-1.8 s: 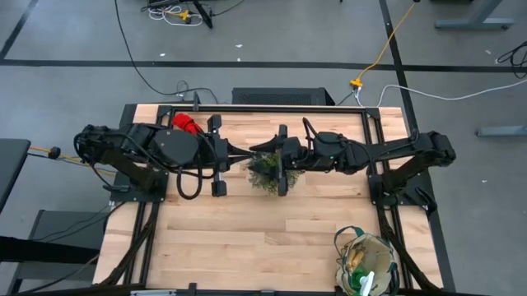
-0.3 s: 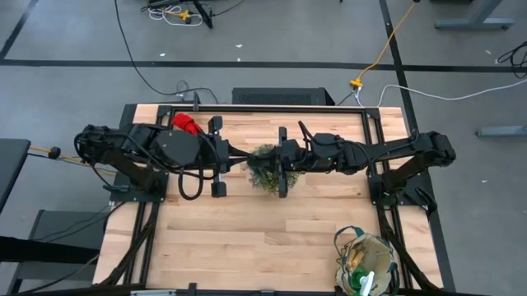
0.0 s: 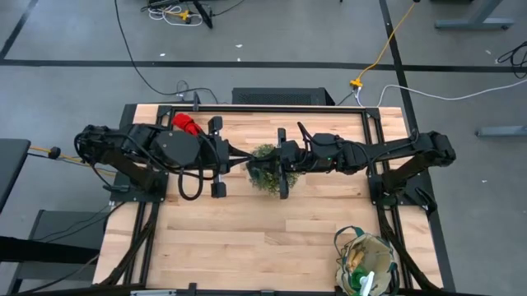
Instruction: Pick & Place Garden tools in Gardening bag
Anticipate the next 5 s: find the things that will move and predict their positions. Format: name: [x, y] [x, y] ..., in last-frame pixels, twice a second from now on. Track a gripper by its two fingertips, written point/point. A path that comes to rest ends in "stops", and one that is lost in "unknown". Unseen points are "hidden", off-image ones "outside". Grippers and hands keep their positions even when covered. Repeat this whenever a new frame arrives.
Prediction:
green-handled pruning shears: [255, 170] [256, 171] [264, 168] [284, 165] [301, 164] [324, 176] [344, 187] [352, 190] [367, 214] [377, 230] [382, 251]
robot's left gripper: [251, 155]/[251, 157] [251, 146]/[253, 159] [246, 143]/[249, 159] [241, 138]/[242, 145] [242, 138]/[242, 139] [243, 137]/[243, 138] [244, 140]/[244, 141] [244, 142]/[244, 143] [244, 142]/[244, 143] [245, 138]/[245, 138] [245, 137]/[245, 137]
robot's right gripper: [250, 164]/[250, 163] [250, 165]/[250, 165] [260, 160]/[260, 160] [285, 152]/[285, 152] [303, 153]/[303, 153] [323, 160]/[323, 160] [349, 172]/[349, 172] [360, 184]/[360, 184] [380, 211]/[380, 211] [392, 231]/[392, 231] [394, 256]/[394, 256]

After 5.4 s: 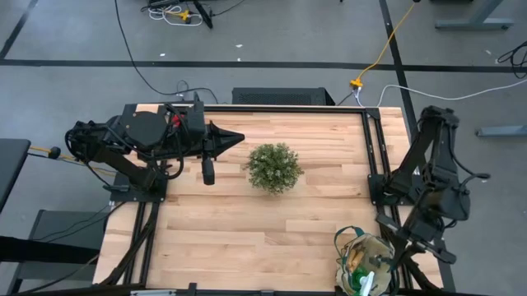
green-handled pruning shears: [381, 261] [388, 267] [390, 271] [388, 274] [386, 276] [382, 279] stops
robot's left gripper: [244, 136]/[244, 137] [244, 136]/[244, 136] [244, 136]/[244, 136] [244, 135]/[244, 136] [244, 136]/[244, 136] [244, 136]/[244, 136] [244, 135]/[244, 136] [244, 135]/[244, 136] [244, 135]/[244, 136] [242, 126]/[243, 128] [234, 108]/[236, 111]
robot's right gripper: [396, 269]/[396, 269] [403, 278]/[403, 278] [411, 281]/[411, 281] [411, 286]/[411, 286] [409, 284]/[408, 284] [411, 285]/[403, 281] [404, 271]/[394, 264] [386, 244]/[378, 236] [362, 212]/[357, 202] [352, 187]/[349, 170] [348, 173]/[348, 157]

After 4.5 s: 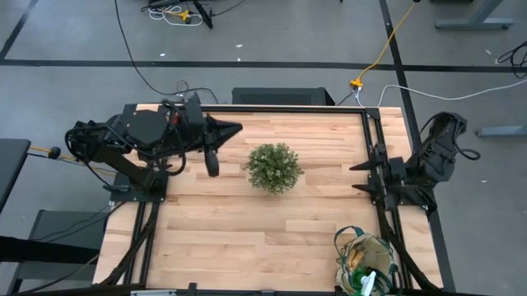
robot's left gripper: [242, 126]/[243, 128] [234, 108]/[236, 111] [216, 94]/[222, 104] [207, 100]/[212, 110] [205, 101]/[209, 111] [205, 99]/[208, 110] [206, 101]/[209, 112] [208, 105]/[211, 115] [204, 110]/[206, 120] [205, 109]/[208, 118] [209, 101]/[213, 109]
robot's right gripper: [352, 187]/[349, 170] [348, 173]/[348, 157] [346, 165]/[347, 151] [345, 164]/[347, 149] [347, 148]/[352, 136] [358, 129]/[364, 118] [353, 135]/[359, 124] [330, 151]/[333, 139] [321, 145]/[324, 135] stops

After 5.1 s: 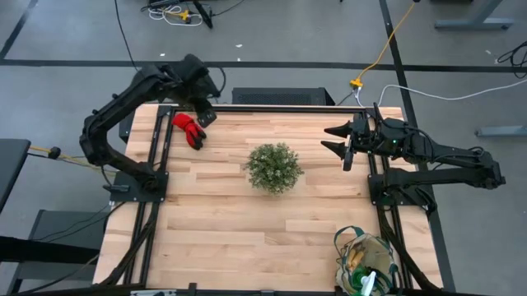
robot's left gripper: [209, 104]/[214, 112] [205, 118]/[211, 125] [205, 119]/[210, 126] [192, 120]/[202, 120] [183, 119]/[195, 117] [182, 122]/[197, 119] [186, 125]/[201, 123] [186, 142]/[201, 140] [190, 139]/[204, 136] stops

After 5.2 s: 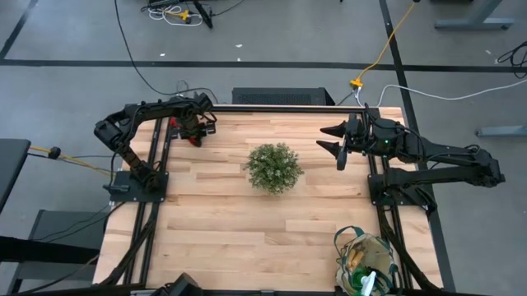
red and black glove: [188, 130] [188, 131] [191, 132] [207, 113] [226, 109] [244, 104] [254, 110] [260, 122] [265, 133] [268, 137] [271, 138]
robot's left gripper: [192, 138]/[200, 137] [196, 140]/[198, 140] [199, 143]/[200, 143] [213, 123]/[214, 122] [233, 105]/[233, 105] [248, 107]/[248, 107] [258, 112]/[258, 112] [261, 129]/[261, 129] [263, 139]/[263, 139] [268, 144]/[268, 144] [273, 143]/[273, 143]
robot's right gripper: [316, 141]/[320, 130] [316, 141]/[320, 130] [316, 137]/[320, 125] [316, 137]/[320, 125] [317, 134]/[320, 122] [315, 129]/[321, 113] [297, 133]/[302, 113] [283, 138]/[285, 117] [277, 141]/[278, 119] [272, 149]/[271, 127] [272, 147]/[271, 125]

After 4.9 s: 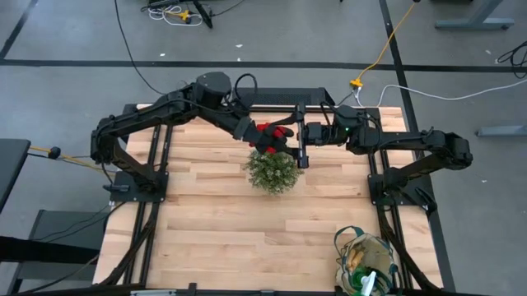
red and black glove: [271, 138] [271, 139] [270, 138] [268, 136] [268, 135] [269, 135] [269, 135] [269, 135] [278, 132] [297, 132] [312, 141]
robot's left gripper: [271, 143]/[271, 144] [274, 144]/[274, 144] [275, 141]/[276, 142] [276, 138]/[277, 139] [271, 137]/[273, 139] [250, 118]/[253, 119] [236, 104]/[239, 109] [237, 103]/[237, 104] [241, 104]/[241, 104] [247, 113]/[247, 114] [256, 138]/[256, 139]
robot's right gripper: [272, 148]/[271, 126] [272, 145]/[271, 129] [271, 140]/[271, 133] [271, 138]/[271, 135] [271, 139]/[271, 136] [274, 134]/[274, 132] [275, 136]/[275, 134] [275, 137]/[275, 134] [284, 132]/[284, 129] [306, 130]/[306, 128] [318, 144]/[319, 142]

